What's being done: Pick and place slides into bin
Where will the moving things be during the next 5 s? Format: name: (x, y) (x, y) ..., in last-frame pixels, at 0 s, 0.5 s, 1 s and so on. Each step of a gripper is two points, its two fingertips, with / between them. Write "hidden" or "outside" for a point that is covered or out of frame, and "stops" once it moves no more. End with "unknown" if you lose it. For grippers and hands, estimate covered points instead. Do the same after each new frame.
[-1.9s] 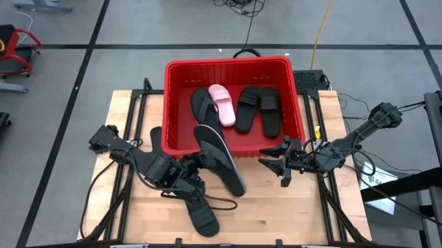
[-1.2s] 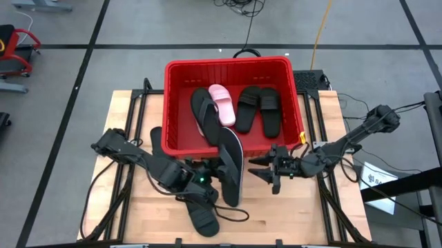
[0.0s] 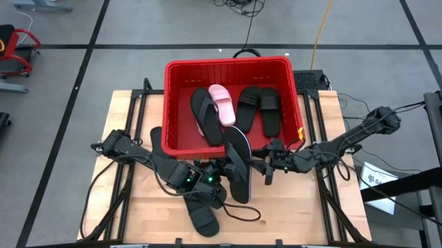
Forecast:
black flip-flop with grey straps: (238, 164) (237, 160) (236, 158) (242, 146) (248, 122) (244, 103) (238, 104) (232, 106) (229, 107) stops
robot's left gripper: (231, 156)/(231, 156) (232, 154)/(231, 154) (234, 158)/(230, 158) (229, 157)/(226, 159) (218, 148)/(217, 153) (204, 123)/(206, 129) (203, 109)/(205, 115) (202, 104)/(205, 110) stops
robot's right gripper: (245, 160)/(247, 153) (245, 154)/(246, 153) (245, 154)/(246, 153) (252, 142)/(252, 141) (261, 119)/(261, 118) (249, 93)/(249, 93) (237, 92)/(238, 91) (236, 96)/(236, 96) (236, 98)/(237, 98) stops

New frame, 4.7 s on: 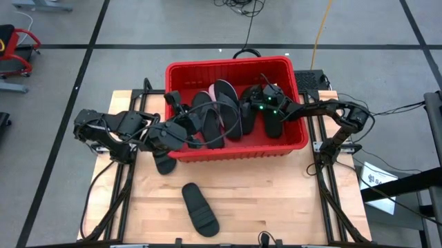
black flip-flop with grey straps: (228, 110) (228, 110) (228, 112) (227, 116) stops
robot's left gripper: (203, 104)/(205, 111) (203, 104)/(205, 111) (203, 104)/(205, 111) (203, 104)/(205, 111) (203, 104)/(205, 110) (197, 109)/(200, 115) (186, 162)/(188, 167) (196, 205)/(196, 210) (194, 209)/(194, 214) (194, 213)/(195, 217) (196, 217)/(197, 220)
robot's right gripper: (234, 100)/(235, 100) (234, 100)/(235, 99) (233, 101)/(236, 97) (232, 102)/(236, 96) (232, 102)/(236, 95) (243, 99)/(246, 89) (258, 130)/(258, 118) (263, 145)/(261, 134) (264, 150)/(261, 138) stops

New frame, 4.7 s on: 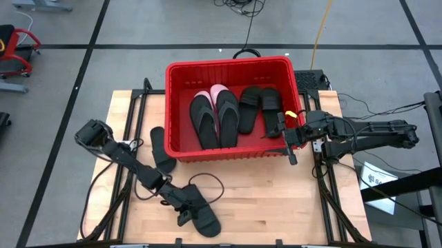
black slide sandal: (201, 211) (203, 213) (207, 209) (219, 184) (227, 150) (227, 101) (231, 84) (238, 88) (243, 92) (241, 93) (246, 86)
robot's left gripper: (196, 215)/(196, 219) (196, 217)/(197, 220) (203, 224)/(203, 224) (213, 219)/(213, 220) (227, 152)/(227, 152) (229, 105)/(229, 105) (241, 102)/(241, 102) (245, 105)/(245, 105) (247, 105)/(247, 105) (246, 103)/(247, 104) (238, 92)/(244, 100)
robot's right gripper: (264, 150)/(261, 139) (264, 150)/(261, 139) (264, 150)/(261, 139) (264, 150)/(261, 139) (263, 147)/(261, 135) (265, 120)/(267, 107) (258, 108)/(262, 96) (259, 107)/(263, 95) (260, 104)/(262, 97) (258, 103)/(260, 99) (263, 91)/(265, 87)

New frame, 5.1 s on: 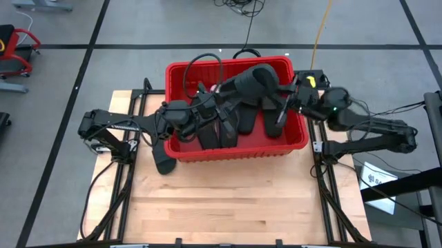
black slide sandal: (247, 84) (261, 94) (267, 102) (268, 105) (267, 106) (267, 108) (267, 110) (260, 115) (254, 118) stops
robot's left gripper: (237, 92)/(242, 99) (225, 91)/(230, 99) (224, 93)/(228, 102) (224, 95)/(229, 103) (224, 95)/(229, 103) (224, 94)/(229, 103) (224, 95)/(229, 103) (223, 93)/(227, 100) stops
robot's right gripper: (265, 88)/(266, 85) (276, 89)/(278, 87) (277, 106)/(279, 104) (275, 105)/(276, 103) (271, 106)/(273, 105) (272, 104)/(277, 99) (271, 93)/(277, 88) (271, 89)/(275, 83) (265, 99)/(268, 91) (251, 101)/(254, 95) (248, 96)/(251, 93)

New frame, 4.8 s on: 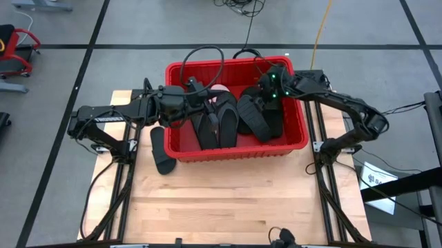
black slide sandal: (254, 118) (254, 118) (254, 118) (255, 117) (258, 113) (261, 110) (258, 104) (255, 98) (253, 94) stops
robot's left gripper: (225, 91)/(229, 98) (225, 92)/(229, 99) (226, 93)/(229, 101) (226, 93)/(229, 101) (226, 93)/(229, 101) (225, 94)/(229, 102) (226, 97)/(229, 105) (235, 96)/(239, 104) (239, 97)/(243, 104) (239, 96)/(243, 103) (238, 94)/(242, 101)
robot's right gripper: (249, 99)/(253, 95) (248, 95)/(251, 92) (247, 98)/(251, 95) (245, 102)/(248, 99) (245, 102)/(246, 101) (254, 94)/(254, 92) (266, 79)/(266, 78) (264, 83)/(263, 81) stops

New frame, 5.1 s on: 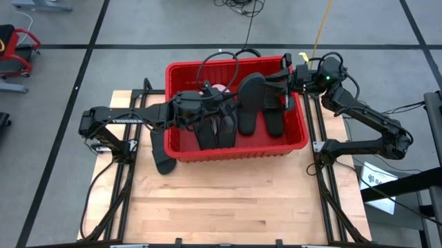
black slide sandal: (251, 94) (251, 92) (251, 92) (251, 92) (252, 89) (253, 87) (253, 87) (253, 86) (251, 84) (237, 84) (225, 89)
robot's left gripper: (237, 94)/(241, 101) (236, 92)/(240, 100) (236, 93)/(240, 99) (238, 93)/(244, 104) (237, 93)/(243, 102) (238, 93)/(244, 103) (238, 90)/(244, 100) (244, 91)/(248, 99) (243, 93)/(244, 95) (228, 93)/(229, 95) (213, 88)/(215, 90)
robot's right gripper: (262, 82)/(262, 80) (262, 81)/(262, 79) (262, 80)/(262, 78) (262, 81)/(262, 79) (264, 78)/(264, 76) (267, 76)/(267, 74) (267, 77)/(267, 75) (268, 77)/(268, 74) (267, 78)/(267, 74) (261, 84)/(261, 78) (259, 92)/(258, 86)

